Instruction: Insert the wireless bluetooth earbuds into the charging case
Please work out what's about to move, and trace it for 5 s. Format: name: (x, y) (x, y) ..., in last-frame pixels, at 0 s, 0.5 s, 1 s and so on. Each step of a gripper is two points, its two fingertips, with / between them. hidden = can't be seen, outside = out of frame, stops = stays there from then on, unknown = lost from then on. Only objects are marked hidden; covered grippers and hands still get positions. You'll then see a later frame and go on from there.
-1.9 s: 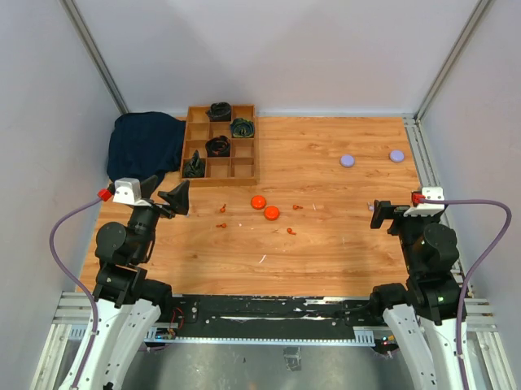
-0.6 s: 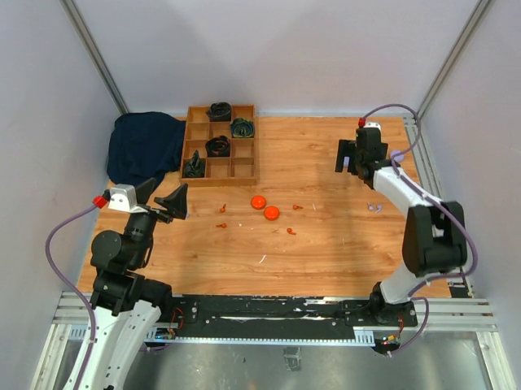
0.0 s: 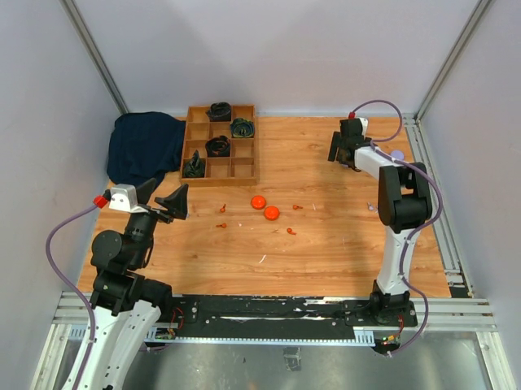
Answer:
purple charging case: (347, 162) hidden hidden hidden (340, 179) (342, 181) (333, 179) hidden hidden hidden hidden
robot's left gripper: (156, 179)/(186, 182) (156, 179)/(186, 182) (158, 179)/(188, 183) (159, 179)/(189, 184) (160, 179)/(190, 183) (165, 179)/(194, 184) (189, 179)/(214, 187) (214, 188)/(233, 196) (234, 197)/(246, 202) (248, 206)/(257, 210) (256, 210)/(261, 213)
robot's right gripper: (335, 158)/(356, 161) (337, 162)/(351, 165) (335, 166)/(347, 168) (332, 183)/(352, 184) (332, 177)/(352, 180) (336, 177)/(349, 179) (327, 178)/(340, 177) (297, 189)/(309, 178) (275, 215)/(279, 198) (263, 219)/(264, 201) (257, 221)/(258, 203)

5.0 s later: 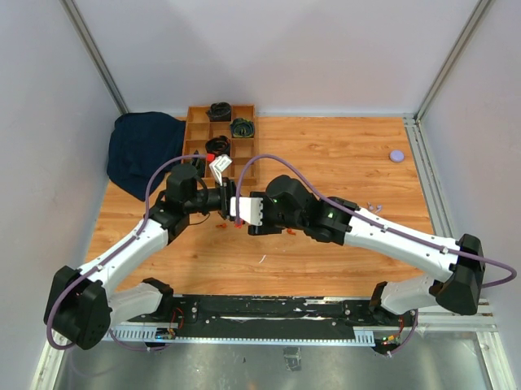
robot's left gripper: (256, 210)/(261, 213) (257, 210)/(260, 211) (250, 201)/(253, 203) (246, 197)/(249, 201) (247, 199)/(249, 205) (251, 201)/(252, 207) (253, 200)/(254, 206) (255, 201)/(256, 207) (251, 198)/(254, 214) (250, 191)/(256, 214) (254, 190)/(261, 212)
robot's right gripper: (257, 221)/(258, 203) (256, 222)/(258, 198) (269, 215)/(277, 185) (270, 210)/(283, 181) (262, 211)/(267, 186) (260, 210)/(261, 193) (259, 209)/(258, 197) (258, 209)/(257, 201) (259, 210)/(258, 203) (260, 213)/(259, 206) (261, 215)/(260, 208)

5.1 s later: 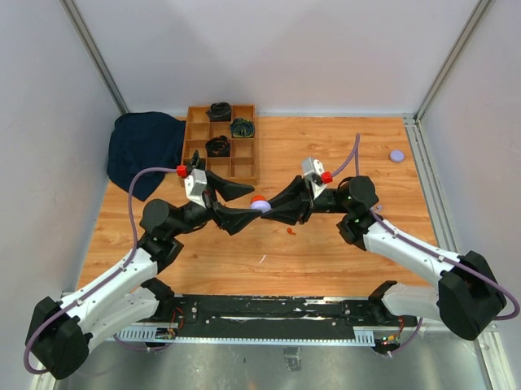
purple charging case: (260, 207) (261, 208) (262, 207) (270, 215) (274, 217) (276, 215) stops
robot's left gripper: (254, 188)/(262, 210) (250, 180)/(261, 199) (238, 175)/(254, 190) (207, 187)/(230, 185) (167, 201)/(189, 189) (158, 193)/(179, 184) (160, 204)/(181, 195) (161, 208)/(180, 200) (159, 203)/(172, 198) (160, 205)/(170, 201) (160, 205)/(168, 202)
robot's right gripper: (261, 215)/(260, 208) (261, 216)/(260, 209) (263, 215)/(263, 209) (271, 224)/(271, 217) (274, 226)/(276, 220) (277, 222)/(279, 216) stops

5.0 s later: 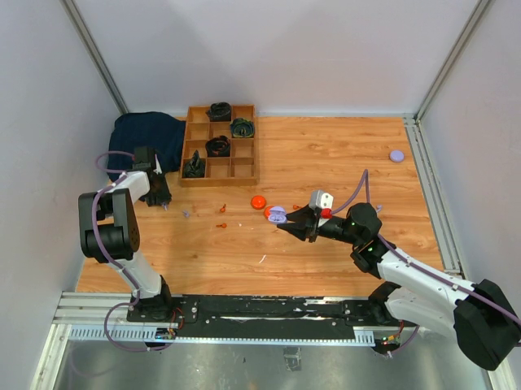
purple charging case: (278, 214) (278, 214) (278, 213) (280, 206) (283, 196) (285, 192) stops
purple earbud: (165, 206) (168, 206) hidden hidden (263, 188) hidden hidden hidden hidden hidden hidden
robot's left gripper: (160, 205)/(168, 202) (166, 203)/(170, 202) (189, 181)/(193, 180) (221, 165)/(226, 165) (254, 175)/(258, 176) (269, 179)/(273, 180) (277, 179)/(281, 180) (278, 181)/(283, 181) (279, 181)/(284, 182) (272, 183)/(285, 186) (251, 182)/(272, 185)
robot's right gripper: (278, 223)/(279, 217) (278, 222)/(280, 216) (278, 221)/(280, 215) (280, 215)/(282, 208) (282, 203)/(285, 197) (283, 197)/(287, 191) stops

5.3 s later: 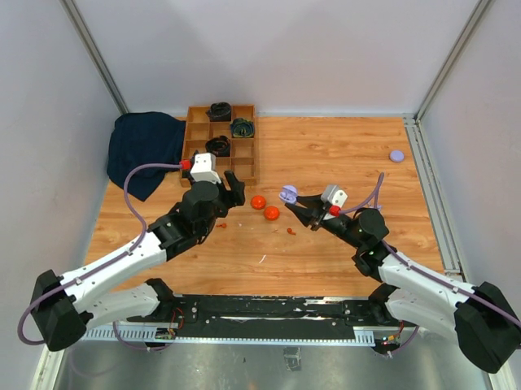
robot's left gripper: (220, 184)/(243, 181) (184, 205)/(204, 197) (179, 213)/(193, 205) (183, 215)/(190, 211) (185, 216)/(189, 213) (196, 218)/(199, 216) (190, 222)/(197, 218) (176, 225)/(185, 219) (174, 216)/(185, 209) (185, 209)/(197, 202) (189, 211)/(202, 205)

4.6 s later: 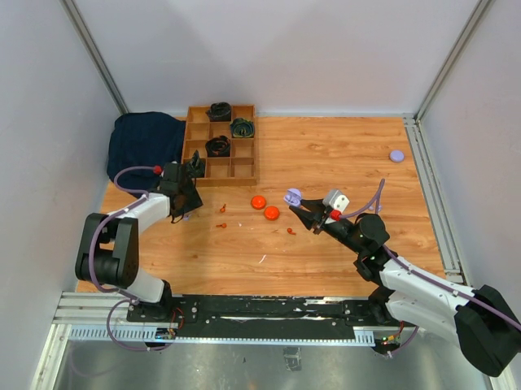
robot's left gripper: (186, 210)/(199, 204) (190, 211)/(203, 205) (190, 217)/(203, 211) (187, 216)/(200, 210) (178, 219)/(192, 213) (181, 220)/(190, 216) (182, 219)/(188, 216) (188, 217)/(192, 215) (211, 199)/(215, 198) (243, 188)/(248, 189) (270, 183)/(275, 184)

